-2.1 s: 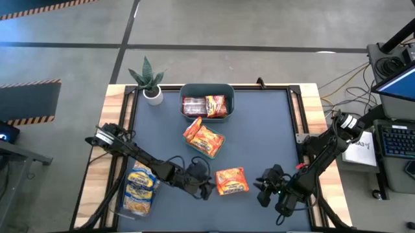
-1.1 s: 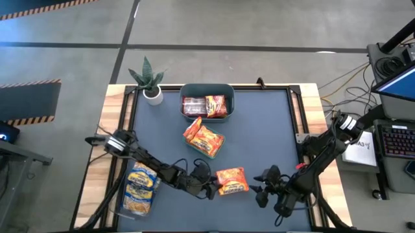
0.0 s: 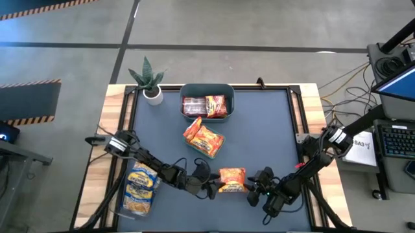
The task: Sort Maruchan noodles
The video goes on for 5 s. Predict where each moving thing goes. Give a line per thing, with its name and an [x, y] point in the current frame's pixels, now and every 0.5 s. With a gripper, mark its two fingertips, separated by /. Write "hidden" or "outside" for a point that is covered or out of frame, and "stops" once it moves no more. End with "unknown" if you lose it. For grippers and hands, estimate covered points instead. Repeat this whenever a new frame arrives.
robot's left gripper: [220, 177]/[224, 183] [223, 177]/[227, 184] [225, 185]/[226, 193] [223, 189]/[223, 190] [219, 189]/[219, 189] stops
robot's right gripper: [244, 184]/[248, 179] [244, 184]/[248, 179] [247, 184]/[251, 178] [247, 183]/[251, 177] [245, 180]/[249, 174] [244, 179]/[248, 173] [242, 181]/[250, 172] [237, 183]/[243, 173] [233, 185]/[238, 176] [233, 184]/[236, 176] [232, 187]/[235, 178]

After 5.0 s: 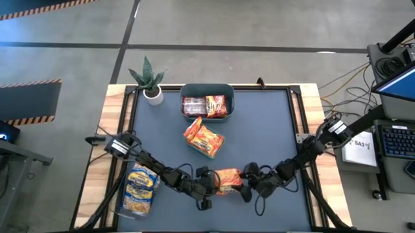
robot's left gripper: [217, 189]/[217, 189] [217, 189]/[217, 189] [218, 188]/[218, 188] [217, 187]/[218, 189] [216, 185]/[217, 190] [216, 183]/[217, 191] [216, 183]/[217, 191] [214, 182]/[215, 191] [207, 182]/[207, 191] [213, 173]/[213, 184] [219, 170]/[219, 183]
robot's right gripper: [232, 187]/[235, 178] [231, 186]/[235, 177] [232, 184]/[234, 178] [231, 185]/[232, 178] [227, 190]/[228, 182] [226, 186]/[228, 179] stops

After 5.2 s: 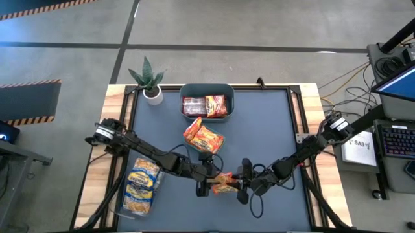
orange Maruchan ramen packet: [223, 183] [222, 176] [220, 170] [219, 163] [216, 155] [213, 147] [210, 141] [209, 138] stops
robot's left gripper: [220, 171]/[220, 182] [221, 174]/[220, 179] [220, 175]/[220, 181] [214, 156]/[215, 162] [202, 131]/[204, 135] [207, 135]/[209, 138] [206, 133]/[209, 137] [202, 126]/[206, 132] [199, 138]/[199, 143] [202, 142]/[202, 143] [204, 137]/[204, 138]
robot's right gripper: [227, 184]/[228, 179] [227, 185]/[228, 177] [233, 182]/[234, 173] [241, 182]/[243, 172] [240, 180]/[242, 170] [240, 180]/[242, 170] [241, 179]/[243, 170] stops

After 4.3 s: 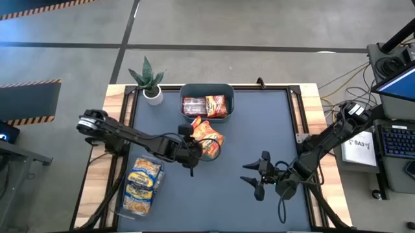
robot's left gripper: [198, 140]/[198, 141] [206, 143]/[206, 143] [202, 135]/[202, 135] [202, 137]/[202, 138] [190, 163]/[190, 163] [178, 161]/[178, 161] [171, 153]/[171, 153] [161, 136]/[161, 136] [154, 129]/[155, 130] [153, 122]/[153, 123] [156, 122]/[156, 122]
robot's right gripper: [240, 177]/[243, 167] [240, 176]/[243, 167] [240, 176]/[243, 167] [240, 175]/[243, 165] [242, 172]/[244, 162] [236, 164]/[239, 155] [236, 162]/[235, 151] [245, 149]/[243, 140] [253, 147]/[252, 137] [259, 146]/[257, 137] [263, 146]/[261, 137]

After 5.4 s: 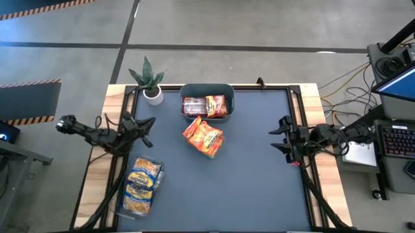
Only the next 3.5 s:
robot's right gripper: [267, 145]/[265, 136] [264, 135]/[265, 126] [261, 133]/[263, 125] stops

